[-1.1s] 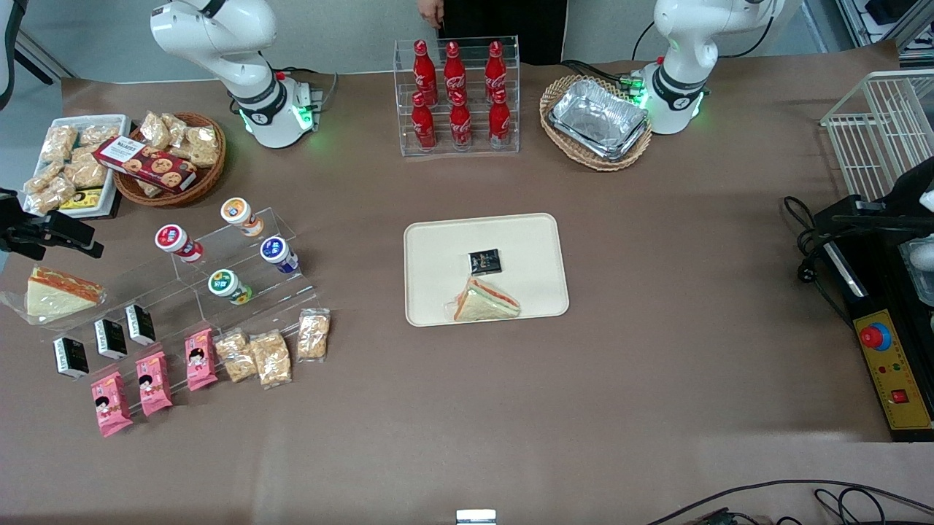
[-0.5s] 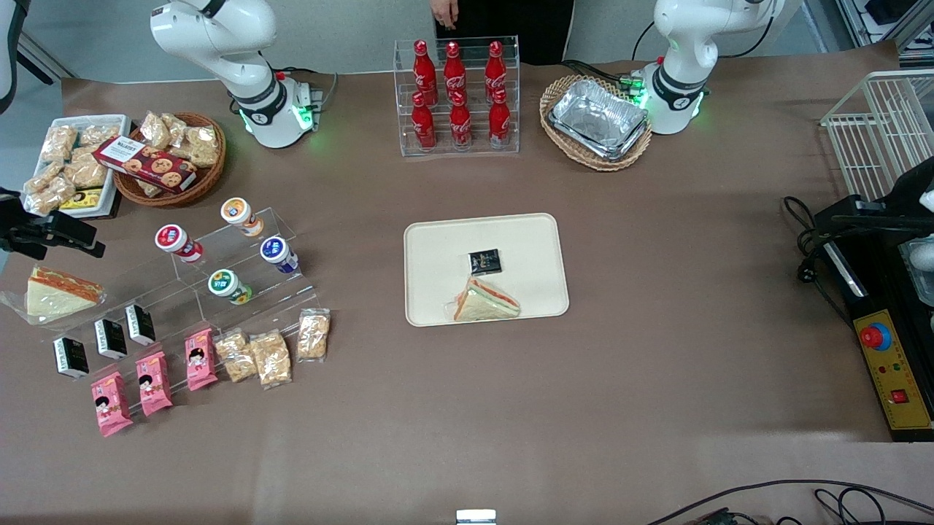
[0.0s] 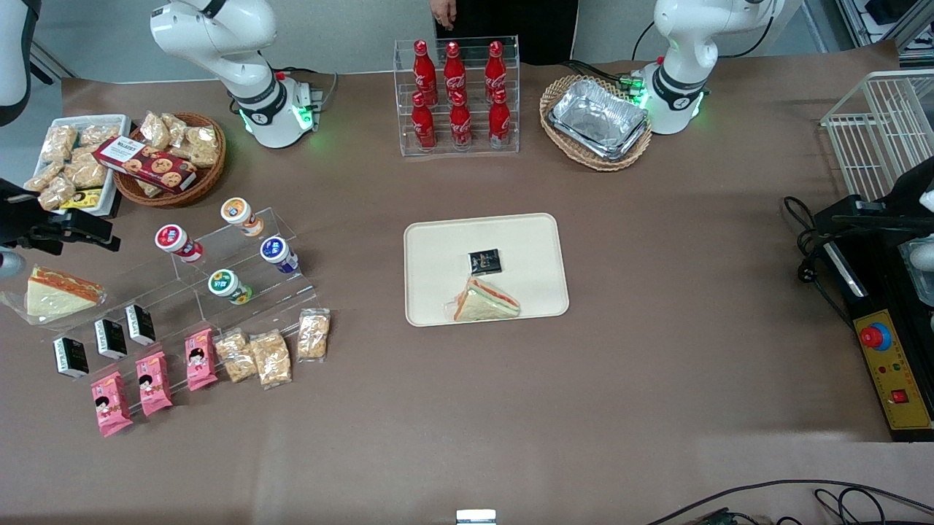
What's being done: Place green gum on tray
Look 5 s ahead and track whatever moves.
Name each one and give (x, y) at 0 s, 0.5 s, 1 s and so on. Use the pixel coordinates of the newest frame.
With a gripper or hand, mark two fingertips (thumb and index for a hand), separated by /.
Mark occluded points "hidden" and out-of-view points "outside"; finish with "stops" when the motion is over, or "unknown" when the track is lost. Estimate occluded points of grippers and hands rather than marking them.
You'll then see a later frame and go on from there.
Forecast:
green gum bottle: (229, 286) (229, 286) (229, 286) (229, 286) (229, 286) (229, 286) (229, 286) (229, 286) (231, 286) (220, 266) (251, 215)
gripper: (64, 250)/(117, 246) (101, 245)/(155, 237) (128, 232)/(180, 223) (148, 231)/(198, 223) (184, 269)/(228, 262) (203, 280)/(244, 274) (207, 283)/(247, 279) (212, 287)/(245, 283) (217, 288)/(242, 285) (189, 259)/(217, 255) (229, 208)/(261, 204)

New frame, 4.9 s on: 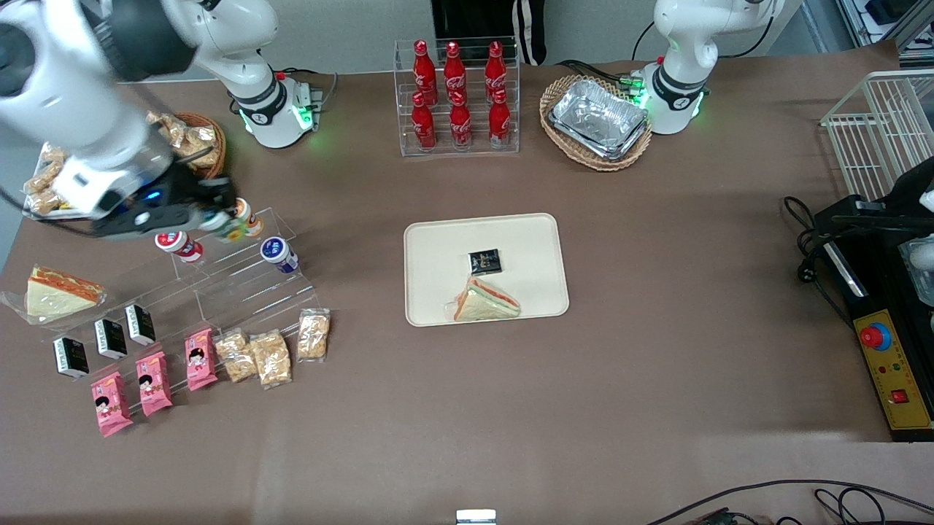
green gum bottle: (225, 225) (339, 189) (396, 210) (418, 220) (426, 227) stops
human hand on the right: outside outside outside (555, 6)/(553, 13) (593, 17)/(595, 27) (582, 22)/(579, 31) (581, 19)/(579, 28) (581, 17)/(580, 26) (578, 24)/(578, 34) stops
gripper: (201, 219)/(233, 214) (325, 172)/(356, 171) (381, 205)/(407, 205) (408, 210)/(431, 212) (416, 222)/(438, 224) (418, 226)/(440, 227) (405, 235)/(441, 236) (387, 223)/(427, 226) (268, 196)/(315, 193) (114, 220)/(164, 213) (94, 227)/(147, 222)

